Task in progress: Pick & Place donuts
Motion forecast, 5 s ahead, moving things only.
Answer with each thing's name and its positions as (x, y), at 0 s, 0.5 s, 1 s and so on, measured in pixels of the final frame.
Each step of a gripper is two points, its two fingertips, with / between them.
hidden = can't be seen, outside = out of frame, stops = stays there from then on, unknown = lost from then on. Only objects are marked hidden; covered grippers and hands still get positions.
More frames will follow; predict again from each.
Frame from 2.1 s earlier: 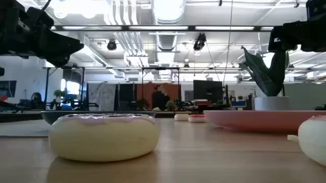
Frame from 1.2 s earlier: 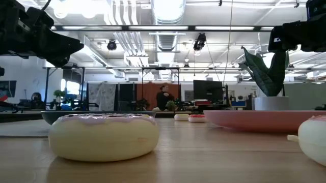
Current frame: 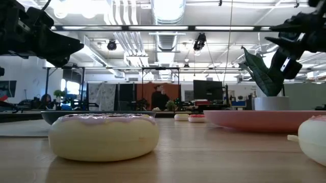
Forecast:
robot's left gripper: (81, 51)/(79, 49) (81, 51)/(79, 49) (81, 51)/(79, 49) (81, 51)/(79, 49) (81, 51)/(79, 49) (81, 51)/(79, 49) (81, 51)/(79, 49) (81, 51)/(79, 49) (81, 51)/(79, 49) (81, 51)/(79, 49) (84, 32)/(83, 27)
robot's right gripper: (268, 32)/(266, 39) (261, 29)/(260, 36) (317, 65)/(320, 81) outside outside outside outside (299, 102)/(298, 102) (302, 116)/(300, 118) (268, 79)/(270, 88) (242, 60)/(251, 69)

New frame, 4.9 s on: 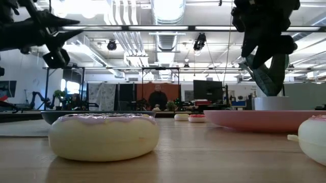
beige drizzled donut: hidden hidden hidden hidden hidden hidden hidden hidden hidden (148, 36) (168, 27)
robot's left gripper: (83, 34)/(81, 29) (81, 61)/(82, 59) (80, 86)/(83, 87) (84, 96)/(85, 100) (86, 106)/(86, 110) (87, 110)/(87, 114) (85, 115)/(85, 117) (91, 111)/(91, 111) (131, 42)/(131, 42) (146, 31)/(146, 31) (165, 23)/(165, 23)
robot's right gripper: (244, 58)/(253, 68) (234, 79)/(243, 84) (230, 82)/(239, 88) (229, 82)/(238, 87) (222, 83)/(231, 87) (221, 85)/(230, 88) (219, 84)/(227, 88) (215, 82)/(223, 86) (184, 56)/(188, 64) (173, 28)/(174, 35) (179, 26)/(178, 33)

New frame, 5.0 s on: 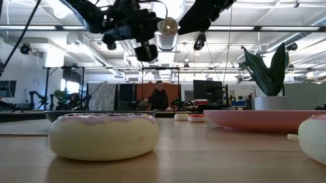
beige drizzled donut: (168, 27) (178, 31) (179, 31) (179, 35) (218, 55) (281, 100) (277, 100) (279, 107) hidden hidden hidden
robot's left gripper: (165, 23)/(165, 23) (174, 27)/(174, 27) (175, 27)/(175, 27) (175, 36)/(175, 36) (173, 61)/(174, 51) (162, 55)/(163, 45) (156, 60)/(157, 50) (156, 61)/(157, 51) (156, 61)/(157, 52) (155, 66)/(157, 58) (141, 64)/(144, 57)
robot's right gripper: (179, 26)/(178, 33) (184, 28)/(181, 35) (180, 34)/(178, 40) (181, 36)/(181, 38) (222, 58)/(222, 60) (294, 108)/(294, 109) (277, 100)/(277, 103) (284, 110)/(286, 113) (291, 110)/(295, 113) (220, 82)/(224, 86) (197, 110)/(202, 112)

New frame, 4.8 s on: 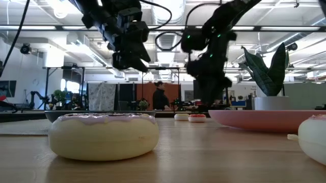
red-iced donut: (197, 118) (197, 118) (202, 113) (238, 107) (246, 105) (245, 103) (242, 99) (242, 95) hidden hidden hidden
robot's left gripper: (145, 69)/(148, 62) (139, 57)/(142, 51) (131, 71)/(134, 66) (138, 66)/(141, 60) (138, 66)/(141, 59) (140, 64)/(142, 57) (177, 72)/(178, 65) (222, 77)/(226, 70) (239, 94)/(246, 91) (221, 100)/(227, 99) (170, 70)/(174, 67)
robot's right gripper: (203, 104)/(208, 106) (197, 118)/(201, 120) (202, 114)/(202, 114) (238, 99)/(238, 99) (248, 117)/(249, 118) (244, 105)/(246, 106) (236, 96)/(238, 99) (245, 100)/(247, 104) (241, 98)/(244, 102) (243, 87)/(244, 90) (236, 77)/(238, 80)

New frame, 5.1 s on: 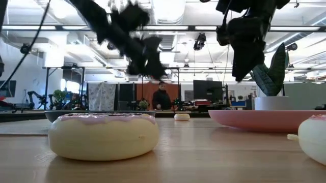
yellow-iced donut: (182, 117) (182, 117) (182, 117) (182, 117) (182, 117) (182, 117) (181, 117) (179, 117) (179, 117) (190, 109) (227, 88)
robot's left gripper: (163, 81)/(167, 78) (164, 106)/(169, 104) (172, 108)/(177, 106) (171, 111)/(176, 108) (172, 94)/(175, 90) (143, 66)/(146, 61) (127, 65)/(130, 59) stops
robot's right gripper: (234, 77)/(237, 81) (231, 81)/(235, 85) (231, 81)/(235, 84) (231, 82)/(234, 85) (216, 78)/(221, 83) (187, 99)/(193, 103) (183, 115)/(189, 117) (177, 105)/(182, 106) (177, 116)/(182, 117) (184, 111)/(184, 111) (237, 92)/(237, 92)

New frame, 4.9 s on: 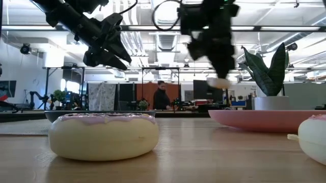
yellow-iced donut: (219, 83) (260, 108) hidden hidden hidden hidden hidden hidden hidden hidden hidden
blue-iced donut: hidden hidden hidden hidden hidden hidden (161, 69) (187, 74) (206, 76) (212, 74) (217, 72)
robot's left gripper: (126, 66)/(130, 61) (126, 65)/(130, 60) (126, 65)/(129, 58) (101, 82)/(106, 80) (99, 112)/(104, 110) (107, 115)/(109, 115) (141, 82)/(141, 82) (188, 77)/(188, 77) (208, 69)/(208, 69) (211, 67)/(211, 67) (208, 72)/(211, 68)
robot's right gripper: (222, 86)/(222, 86) (261, 114)/(261, 114) (249, 108)/(253, 111) (226, 89)/(232, 95) (223, 90)/(230, 95) (222, 89)/(228, 94) (221, 73)/(225, 79) (214, 58)/(223, 74) (215, 59)/(226, 77) (212, 62)/(221, 76) (219, 71)/(219, 71)

